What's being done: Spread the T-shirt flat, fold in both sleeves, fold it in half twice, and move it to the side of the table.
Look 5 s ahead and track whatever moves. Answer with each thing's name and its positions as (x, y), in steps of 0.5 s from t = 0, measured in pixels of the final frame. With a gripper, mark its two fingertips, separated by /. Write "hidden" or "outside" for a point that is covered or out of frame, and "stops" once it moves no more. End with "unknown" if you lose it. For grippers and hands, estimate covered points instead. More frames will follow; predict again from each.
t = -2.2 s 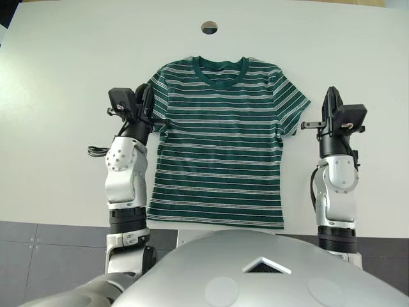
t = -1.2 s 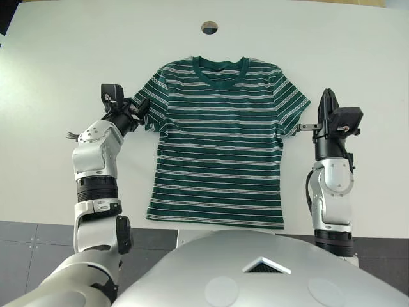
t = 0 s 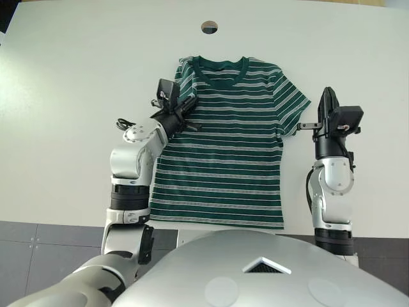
left gripper: (196, 97)/(194, 97) (209, 88)/(198, 87) (208, 64)/(192, 64) (187, 19)/(171, 22) (190, 23)/(174, 26) (189, 23)/(173, 26) (188, 23)/(172, 26) (187, 24)/(170, 25) (187, 27)/(167, 24) (187, 31)/(164, 22) (173, 73)/(159, 74)
right gripper: (327, 87)/(330, 87) (314, 91)/(317, 93) (305, 95)/(308, 98) (304, 102)/(305, 103) (307, 98)/(308, 100) (296, 95)/(298, 96) (286, 91)/(288, 92) (273, 90)/(277, 90) (253, 98)/(261, 93) (232, 106)/(244, 96) (256, 129)/(262, 132)

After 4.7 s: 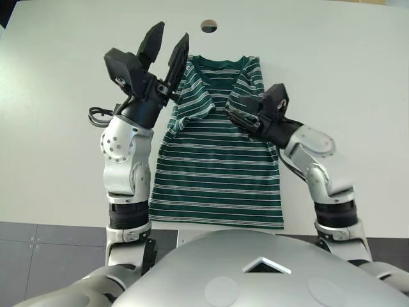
green striped T-shirt: (217, 146) (217, 146) (217, 146) (220, 146) (220, 146) (219, 134) (218, 121) (217, 110) (222, 104) (226, 97) (227, 95)
left gripper: (187, 33)/(163, 22) (163, 100)/(157, 109) (151, 165)/(148, 181) (176, 177)/(174, 193) (182, 182)/(180, 191) (179, 149)/(177, 156) (175, 116)/(174, 120) (175, 89)/(173, 90) (186, 85)/(181, 81) (197, 81)/(189, 72) (208, 88)/(201, 80)
right gripper: (224, 109)/(238, 98) (277, 143)/(279, 155) (289, 178)/(292, 197) (270, 181)/(275, 200) (264, 194)/(266, 198) (266, 157)/(268, 161) (269, 121)/(270, 124) (272, 89)/(272, 92) (277, 76)/(278, 76) (283, 62)/(284, 61) (282, 55)/(285, 51)

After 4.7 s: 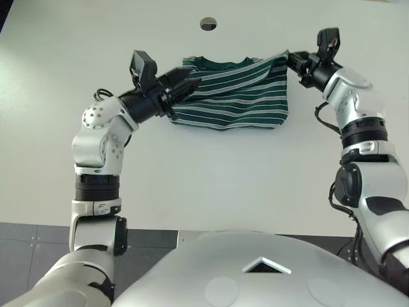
green striped T-shirt: (228, 95) (227, 95) (226, 95) (226, 95) (227, 108) (226, 128) (226, 136) (228, 135) (232, 134) (236, 135) (240, 135)
left gripper: (201, 79)/(192, 68) (212, 94)/(206, 87) (224, 108)/(220, 106) (228, 120)/(226, 119) (222, 118)/(220, 117) (214, 111)/(212, 109) (207, 121)/(205, 119) (207, 132)/(205, 130) (210, 134)/(208, 132) (212, 135)/(210, 133) (214, 136)/(213, 134)
right gripper: (285, 56)/(287, 54) (279, 54)/(283, 49) (273, 51)/(279, 44) (271, 83)/(274, 78) (257, 134)/(258, 132) (235, 145)/(236, 143) (222, 129)/(223, 126) (219, 127)/(220, 124) (230, 125)/(231, 122) (250, 117)/(251, 114) (265, 111)/(266, 109)

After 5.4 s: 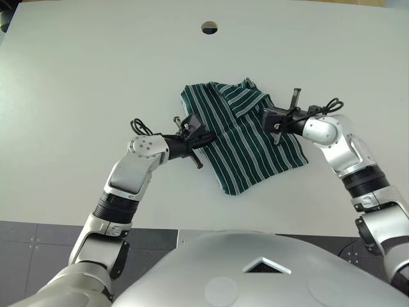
green striped T-shirt: (240, 135) (245, 148) (239, 154) (239, 154) (239, 154) (240, 154) (241, 154) (241, 147) (241, 136) (239, 130) (238, 124)
left gripper: (216, 136)/(214, 134) (217, 138)/(215, 136) (217, 126)/(216, 124) (214, 142)/(213, 145) (212, 158)/(209, 165) (209, 175)/(206, 186) (213, 179)/(210, 186) (212, 168)/(211, 170) (212, 139)/(211, 141) (202, 116)/(198, 118) (192, 94)/(185, 96)
right gripper: (262, 114)/(263, 111) (275, 145)/(277, 143) (263, 133)/(265, 130) (259, 148)/(264, 150) (256, 162)/(263, 169) (252, 177)/(262, 189) (255, 183)/(262, 188) (269, 171)/(270, 172) (283, 141)/(285, 143) (289, 113)/(294, 113) (294, 84)/(303, 83)

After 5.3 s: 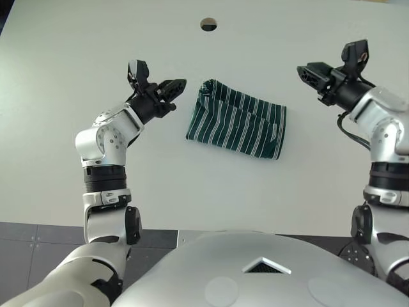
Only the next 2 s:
green striped T-shirt: (237, 120) (237, 120) (275, 128) (313, 136) (334, 139)
left gripper: (187, 80)/(177, 82) (182, 57)/(176, 58) (183, 53)/(178, 54) (177, 55)/(172, 55) (165, 56)/(162, 56)
right gripper: (297, 67)/(308, 65) (237, 102)/(240, 97) (265, 126)/(267, 123) (313, 95)/(316, 92) (351, 31)/(356, 29)

